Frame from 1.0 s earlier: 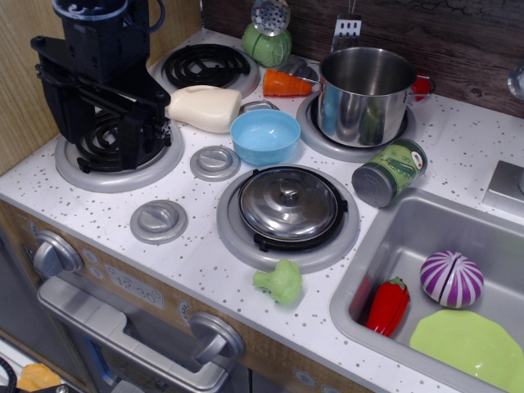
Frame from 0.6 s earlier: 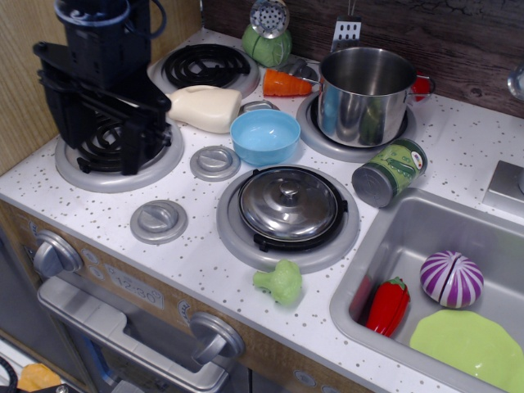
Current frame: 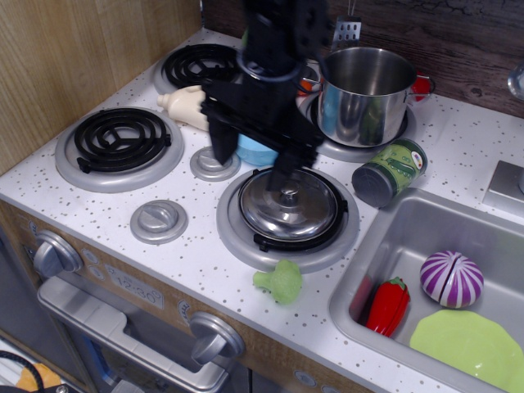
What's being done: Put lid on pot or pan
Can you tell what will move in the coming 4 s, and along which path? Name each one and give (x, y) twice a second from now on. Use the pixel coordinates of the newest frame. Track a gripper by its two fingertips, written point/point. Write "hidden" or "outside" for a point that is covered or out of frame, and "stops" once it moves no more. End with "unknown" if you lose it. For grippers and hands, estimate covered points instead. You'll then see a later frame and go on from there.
steel pot lid: (288, 204) (288, 204) (287, 204) (287, 204) (290, 131) (340, 65) (355, 56) (364, 59) (372, 49)
black robot gripper: (222, 164)/(274, 189) (252, 181)/(302, 203) (263, 195)/(305, 213) (274, 202)/(294, 209) (281, 124)/(300, 132) (332, 56)/(352, 63) (347, 46)/(367, 53) (355, 53)/(374, 60) (361, 46)/(379, 52)

